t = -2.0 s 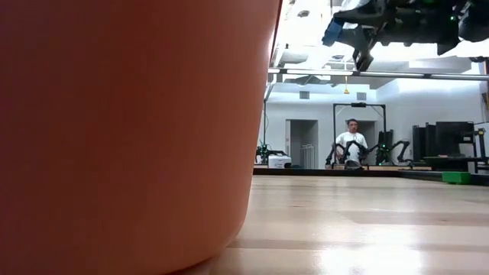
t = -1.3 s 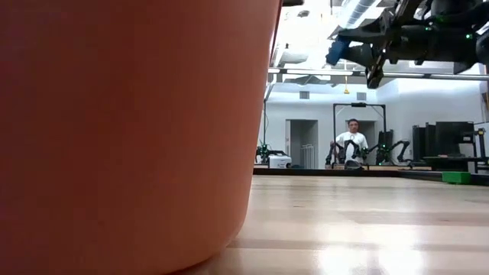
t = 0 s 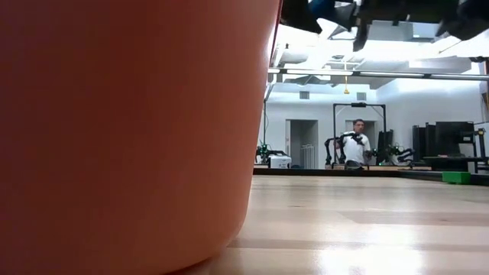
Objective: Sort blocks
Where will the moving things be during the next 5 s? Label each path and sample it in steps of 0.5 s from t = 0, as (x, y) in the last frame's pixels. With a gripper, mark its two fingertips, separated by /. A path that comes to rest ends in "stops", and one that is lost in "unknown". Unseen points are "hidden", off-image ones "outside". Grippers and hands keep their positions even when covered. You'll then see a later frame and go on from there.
blue block: (321, 8) (319, 8) (310, 20) (283, 47) hidden hidden hidden hidden hidden hidden hidden
robot's left gripper: (309, 21)/(321, 23) (308, 14)/(319, 20) (308, 22)/(313, 22) (280, 49)/(284, 46) (163, 90)/(167, 89) (120, 130)/(124, 128) (117, 136)/(127, 132) (186, 68)/(193, 64) (211, 40)/(221, 30) (231, 12)/outside (232, 2)/outside
robot's right gripper: outside/(319, 7) (313, 2)/(315, 12) (311, 9)/(315, 23) (328, 31)/(336, 57) (330, 68)/(343, 91) (330, 78)/(345, 100) (332, 81)/(346, 103) (410, 116)/(415, 122) (423, 138)/(431, 137) (444, 149)/(455, 147) (461, 164)/(468, 159)

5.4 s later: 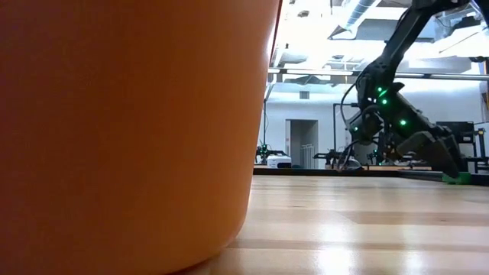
green block: (456, 178) (455, 179) (463, 179) (472, 178) (482, 178) (487, 177) hidden hidden hidden (484, 167) (395, 127)
robot's left gripper: (228, 6)/outside (229, 2)/outside (230, 0)/outside outside outside outside (236, 4)/outside (236, 2)/outside (235, 3)/outside (229, 4)/outside (238, 16)/(240, 5)
robot's right gripper: (462, 174)/(468, 167) (442, 182)/(447, 175) (466, 179)/(462, 170) (472, 180)/(467, 175) (482, 171)/(466, 165) outside/(482, 160) outside outside outside outside (391, 147)/(395, 149)

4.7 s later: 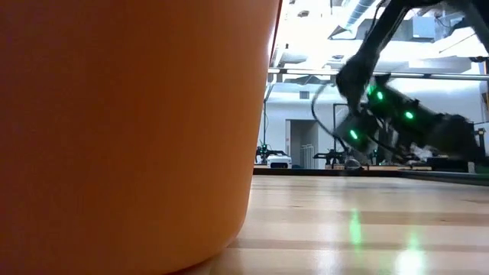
green block: (484, 167) (336, 101) hidden hidden hidden hidden hidden hidden hidden hidden hidden
robot's left gripper: (230, 1)/outside (251, 23)/(251, 14) outside outside outside outside (287, 8)/(287, 5) (175, 20)/(169, 10) (15, 20)/(3, 3) outside outside
robot's right gripper: outside (337, 99)/(342, 107) (304, 8)/(303, 23) outside/(300, 1) outside outside outside/(306, 16) (321, 28)/(325, 56) (321, 32)/(324, 60) stops

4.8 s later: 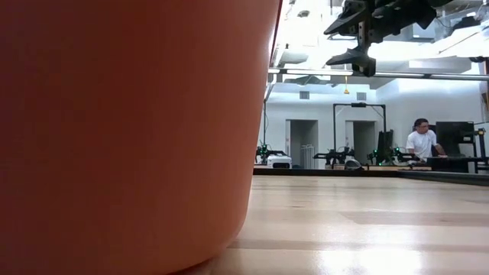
robot's left gripper: outside outside outside (5, 25)/outside (124, 49)/(111, 30) (158, 78)/(134, 69) (226, 44)/(231, 37) (241, 21)/(251, 5) (253, 6)/outside (251, 9)/outside (233, 8)/outside
robot's right gripper: (323, 34)/(326, 62) (323, 34)/(326, 62) (324, 34)/(326, 62) (325, 34)/(326, 62) (325, 35)/(325, 62) (325, 47)/(330, 71) (406, 58)/(397, 85) (437, 67)/(444, 93) (460, 95)/outside outside outside

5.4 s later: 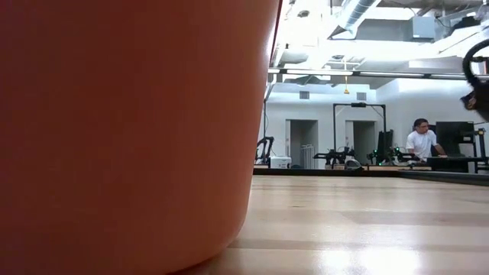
yellow cylinder block: hidden (487, 185) (472, 184) (447, 183) (422, 182) (399, 181) (391, 180) (375, 166) (346, 117) (314, 60) (299, 16)
robot's left gripper: (224, 8)/outside (218, 6)/outside (215, 7)/outside (209, 12)/outside (211, 12)/(210, 1) (210, 14)/(209, 2) (209, 14)/(209, 3) (218, 12)/outside (230, 30)/(233, 16) (238, 13)/outside outside
robot's right gripper: outside outside (467, 181)/outside (424, 140)/(437, 145) (434, 154)/(419, 158) (398, 179)/(394, 178) (398, 191)/(392, 187) (383, 180)/(383, 180) (332, 104)/(335, 110) (305, 52)/(308, 62) (292, 11)/(294, 22)

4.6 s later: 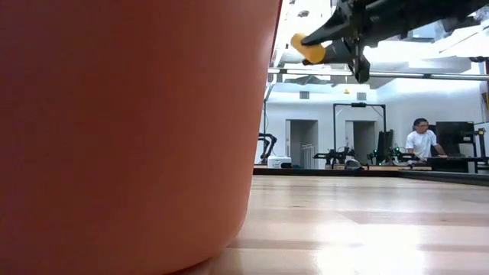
yellow cylinder block: (308, 48) (296, 8) (297, 5) (298, 5) (298, 5) (295, 6) hidden hidden hidden hidden hidden
robot's left gripper: (239, 9)/outside outside outside (290, 2)/outside (296, 7)/outside outside (271, 13)/(275, 3) outside outside (226, 17)/outside (186, 71)/(199, 61)
robot's right gripper: (303, 47)/(305, 57) (291, 5)/(292, 16) outside/(291, 8) outside/(292, 10) outside/(292, 8) outside/(293, 14) (297, 22)/(305, 42) (358, 85)/(373, 98) (344, 101)/(353, 112) (337, 94)/(342, 106) (343, 87)/(347, 99)

